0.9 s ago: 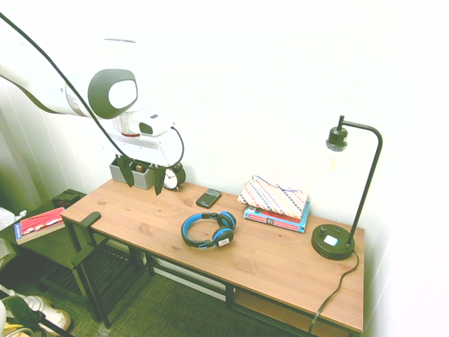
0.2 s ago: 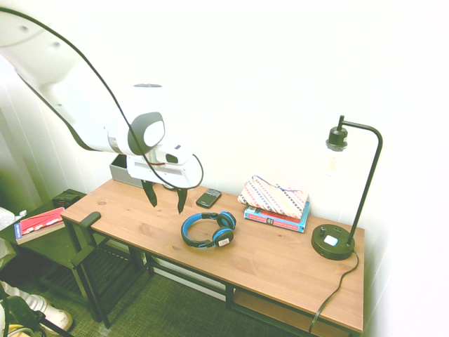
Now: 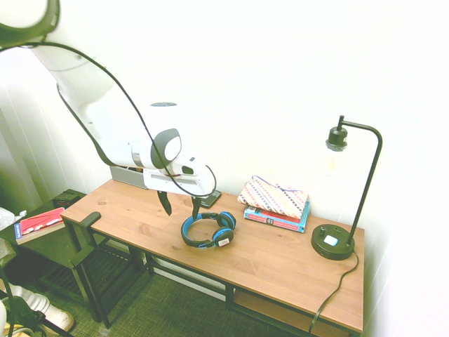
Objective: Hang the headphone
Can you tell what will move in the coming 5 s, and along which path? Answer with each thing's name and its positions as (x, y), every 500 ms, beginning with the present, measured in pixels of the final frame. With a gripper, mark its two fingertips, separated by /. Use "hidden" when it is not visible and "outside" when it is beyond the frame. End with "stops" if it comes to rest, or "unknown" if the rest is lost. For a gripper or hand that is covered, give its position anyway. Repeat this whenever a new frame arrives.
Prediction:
blue and black headphones: (208, 230) (208, 230) (208, 230) (206, 228) (203, 224) (167, 193) (93, 219) (73, 250) (72, 265) (78, 266) (82, 267)
gripper: (192, 217)/(169, 211) (201, 220)/(180, 217) (199, 222)/(181, 219) (193, 223)/(183, 221) (183, 222)/(182, 222) (138, 188)/(138, 188) (64, 211)/(64, 211) (50, 249)/(49, 249) (59, 255)/(59, 255) (66, 256)/(64, 255) (67, 247)/(61, 243)

